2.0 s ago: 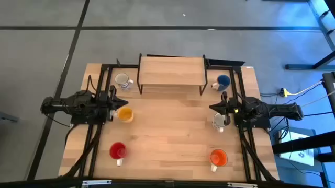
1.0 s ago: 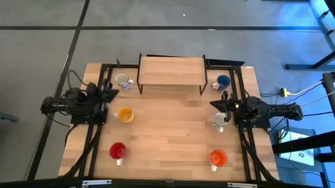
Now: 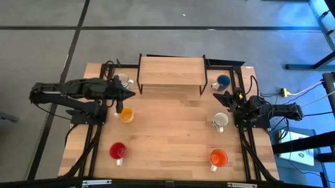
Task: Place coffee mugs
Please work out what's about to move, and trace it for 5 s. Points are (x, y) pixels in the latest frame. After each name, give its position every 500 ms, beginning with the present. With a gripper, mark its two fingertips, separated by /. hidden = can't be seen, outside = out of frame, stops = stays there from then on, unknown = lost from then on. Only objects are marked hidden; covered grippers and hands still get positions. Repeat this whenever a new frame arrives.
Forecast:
white mug with yellow interior: (125, 114) (125, 114) (125, 114) (125, 114) (125, 115) (136, 115) (143, 114) (148, 119) stops
robot's left gripper: (136, 94)/(136, 94) (127, 100)/(129, 104) (122, 106)/(124, 111) (124, 107)/(126, 112) (126, 109)/(126, 110) (133, 108)/(133, 108) (140, 111)/(141, 111) (142, 118)/(142, 118) (140, 117)/(143, 117) (148, 110)/(150, 111) (146, 124)/(150, 127)
robot's right gripper: (213, 95)/(213, 95) (212, 94)/(212, 94) (211, 96)/(211, 95) (211, 97)/(211, 95) (211, 97)/(212, 95) (211, 97)/(211, 95) (211, 97)/(211, 95) (211, 98)/(211, 97) (210, 100)/(210, 99) stops

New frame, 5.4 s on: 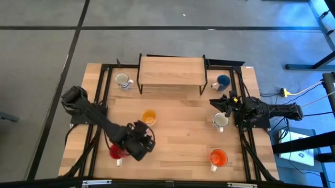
white mug with yellow interior: (149, 119) (149, 119) (149, 119) (150, 118) (153, 117) (157, 98) (156, 70) (153, 65) (149, 60) (147, 55) (147, 56)
robot's left gripper: (147, 133)/(152, 136) (143, 129)/(148, 132) (145, 126)/(150, 128) (147, 124)/(149, 125) (148, 124)/(149, 125) (154, 104)/(156, 105) (152, 76)/(154, 76) (147, 59)/(148, 60) (147, 62)/(149, 62) (146, 64)/(147, 64) (145, 64)/(147, 64)

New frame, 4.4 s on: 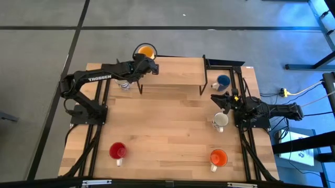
robot's left gripper: (146, 63)/(147, 63) (145, 64)/(147, 65) (144, 65)/(148, 65) (146, 66)/(149, 67) (144, 65)/(150, 66) (143, 63)/(149, 65) (151, 89)/(154, 93) (155, 110)/(156, 115) stops
robot's right gripper: (211, 98)/(211, 96) (211, 98)/(211, 96) (211, 98)/(211, 96) (211, 98)/(211, 96) (211, 98)/(211, 96) (211, 98)/(211, 96) (212, 101)/(212, 98) (200, 104)/(200, 100) (198, 126)/(199, 122) (212, 147)/(213, 143) (220, 154)/(222, 149)

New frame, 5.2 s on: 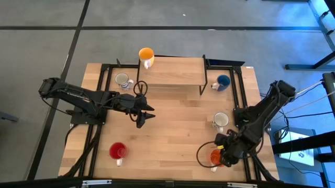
white mug with orange interior: (218, 159) (218, 159) (219, 160) (198, 132) (191, 118) (187, 119) stops
robot's right gripper: (220, 154)/(222, 149) (219, 154)/(221, 150) (216, 151)/(216, 151) (197, 121)/(197, 121) (191, 111)/(191, 111) (186, 112)/(186, 112) (185, 114)/(185, 112) (188, 117)/(191, 110) (191, 130)/(197, 124) (188, 142)/(194, 136) (181, 142)/(187, 137)

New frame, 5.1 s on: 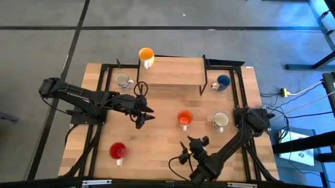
white mug with orange interior: (185, 119) (185, 119) (185, 119) (184, 118) (182, 113) (175, 97) (167, 73) (167, 56) (166, 54) (163, 56) (162, 56)
robot's left gripper: (154, 112)/(155, 118) (154, 116)/(154, 121) (154, 116)/(153, 121) (153, 116)/(153, 122) (149, 117)/(149, 123) (138, 107)/(138, 113) (135, 102)/(135, 108) (135, 99)/(136, 105) stops
robot's right gripper: (180, 141)/(187, 137) (182, 136)/(188, 133) (180, 129)/(187, 127) (184, 127)/(185, 127) (183, 125)/(184, 124) (175, 107)/(176, 107) (168, 82)/(169, 82) (170, 66)/(171, 65) (164, 64)/(166, 64) (162, 66)/(163, 65) (161, 66)/(163, 66)

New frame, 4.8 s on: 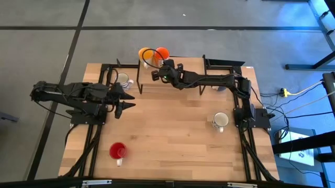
white mug with blue interior: (222, 83) (222, 83) (222, 83) (222, 83) (222, 83) (222, 83) (222, 83) (222, 83) (222, 81) (223, 78) (224, 75)
robot's right gripper: (162, 66)/(163, 65) (159, 67)/(164, 65) (159, 67)/(165, 65) (165, 71)/(171, 68) (195, 85)/(201, 82) (213, 81)/(220, 81) (218, 76)/(224, 76) (215, 80)/(221, 80) (217, 81)/(218, 81) (219, 78)/(219, 78) (218, 77)/(218, 77)

